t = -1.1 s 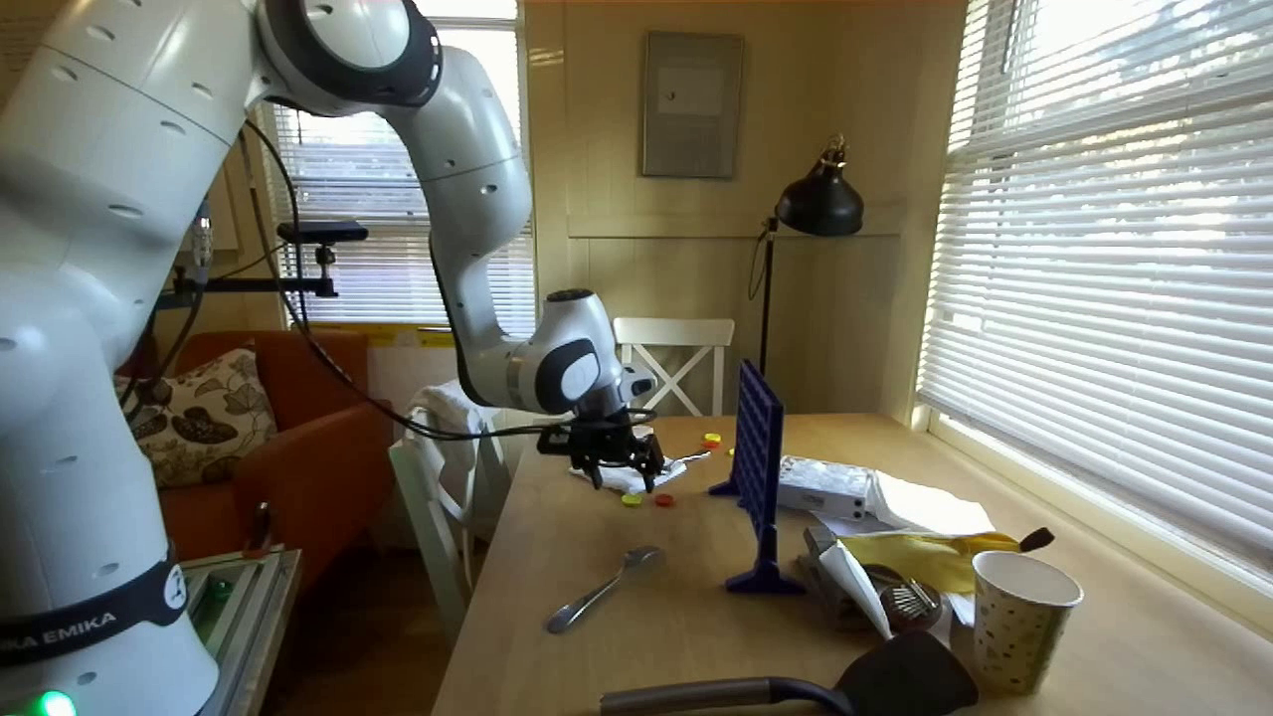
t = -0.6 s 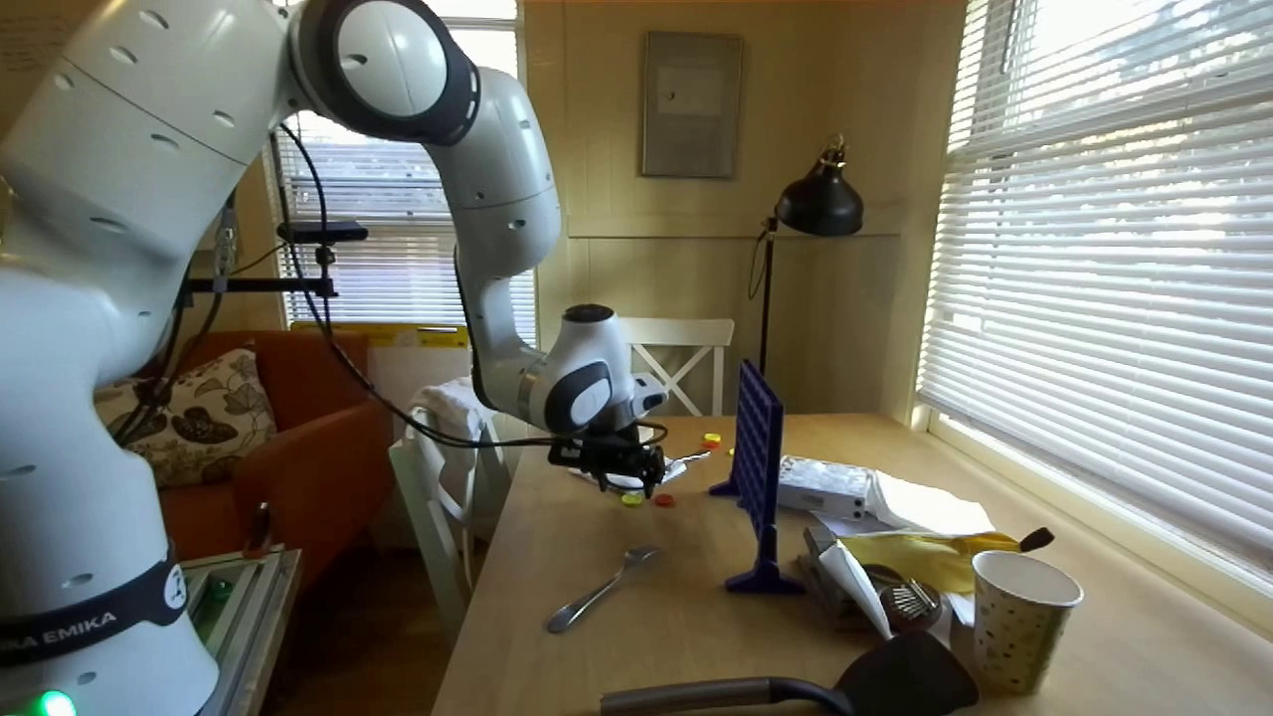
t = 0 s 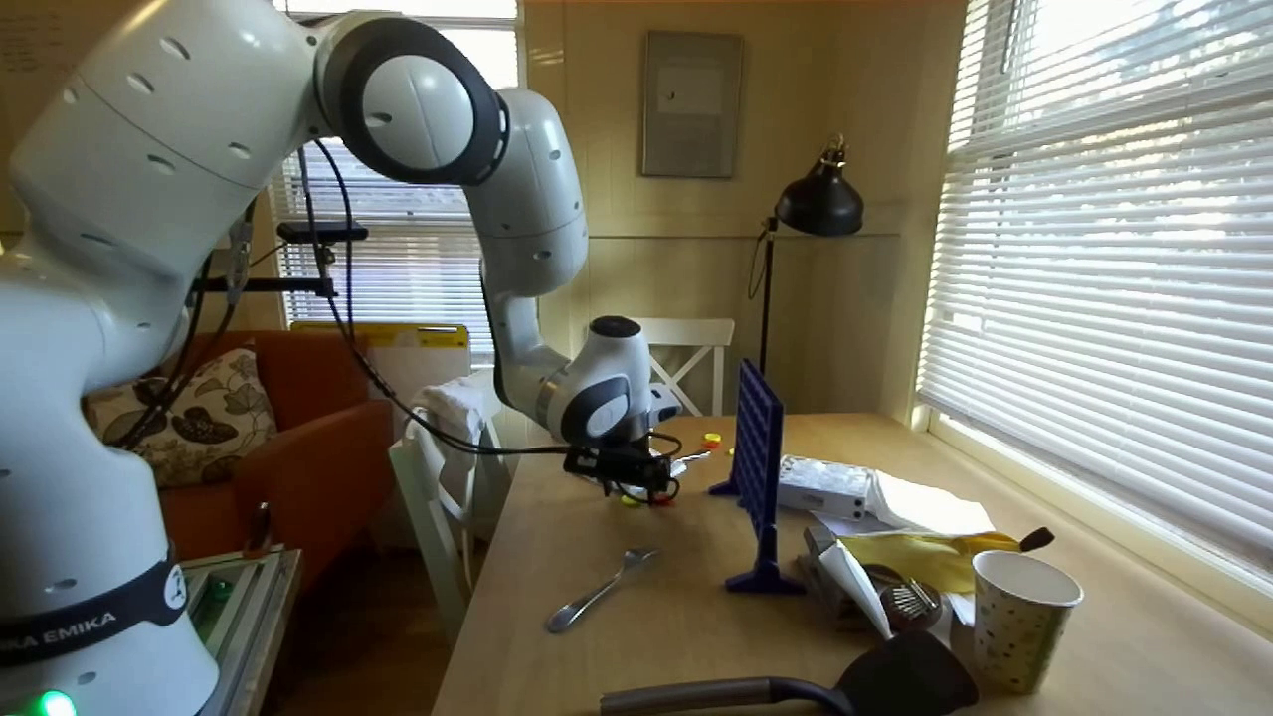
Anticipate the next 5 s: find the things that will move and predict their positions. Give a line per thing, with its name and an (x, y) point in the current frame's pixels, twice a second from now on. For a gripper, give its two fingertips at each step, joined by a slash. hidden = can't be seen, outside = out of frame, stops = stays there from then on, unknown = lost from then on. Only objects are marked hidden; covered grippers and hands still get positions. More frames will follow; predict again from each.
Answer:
yellow game disc: (633, 499) (633, 499) (634, 480) (635, 459) (638, 437) (649, 404) (664, 367) (677, 341) (686, 328) (701, 311) (716, 322)
gripper: (650, 501)/(610, 493) (647, 501)/(612, 494) (637, 498)/(618, 495) (642, 473)/(623, 471) (652, 433)/(633, 434) (678, 390)/(663, 394) (662, 361)/(651, 369) (687, 326)/(677, 334) (688, 308)/(678, 317) (707, 297)/(701, 306) (715, 307)/(711, 316)

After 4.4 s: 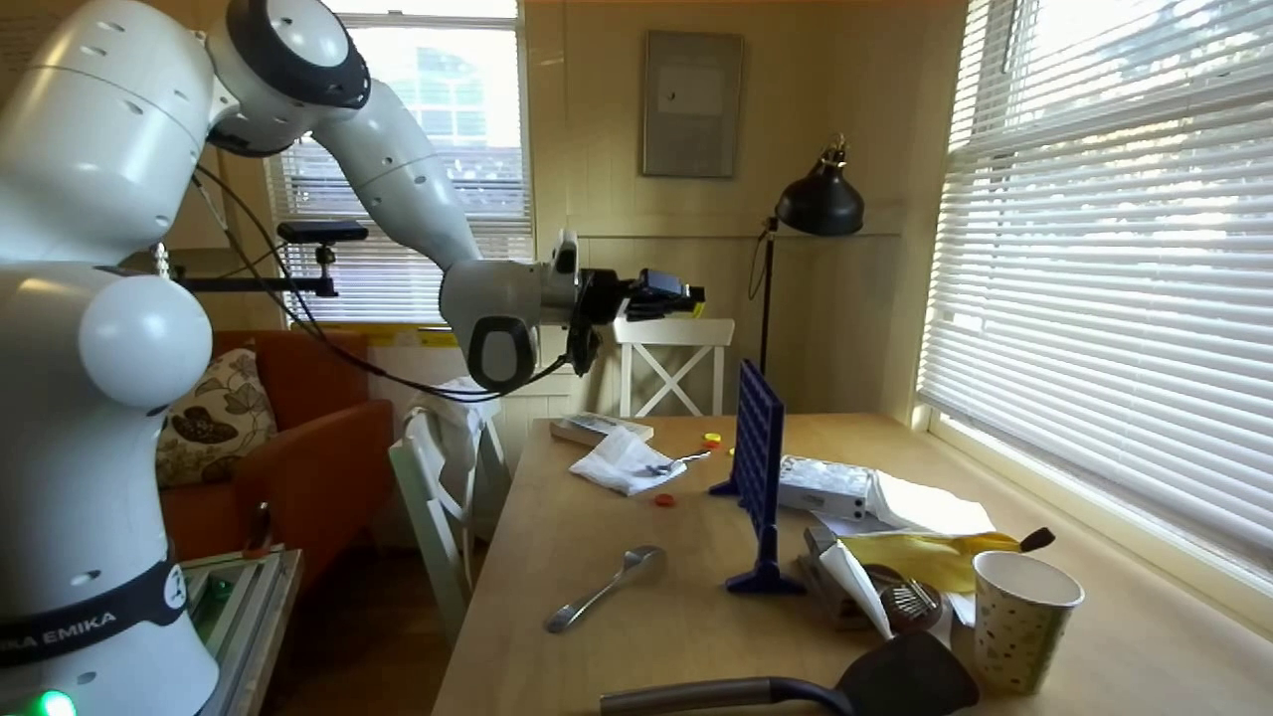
yellow game disc: (698, 308) (713, 320) (728, 331) (743, 343) (755, 363) (762, 376) stops
gripper: (702, 294)/(695, 303) (715, 306)/(710, 315) (727, 318)/(721, 324) (751, 325)/(744, 329) (763, 348)/(755, 349) (770, 363)/(760, 361) (771, 353)/(761, 352) (772, 354)/(763, 353) (776, 360)/(767, 359) stops

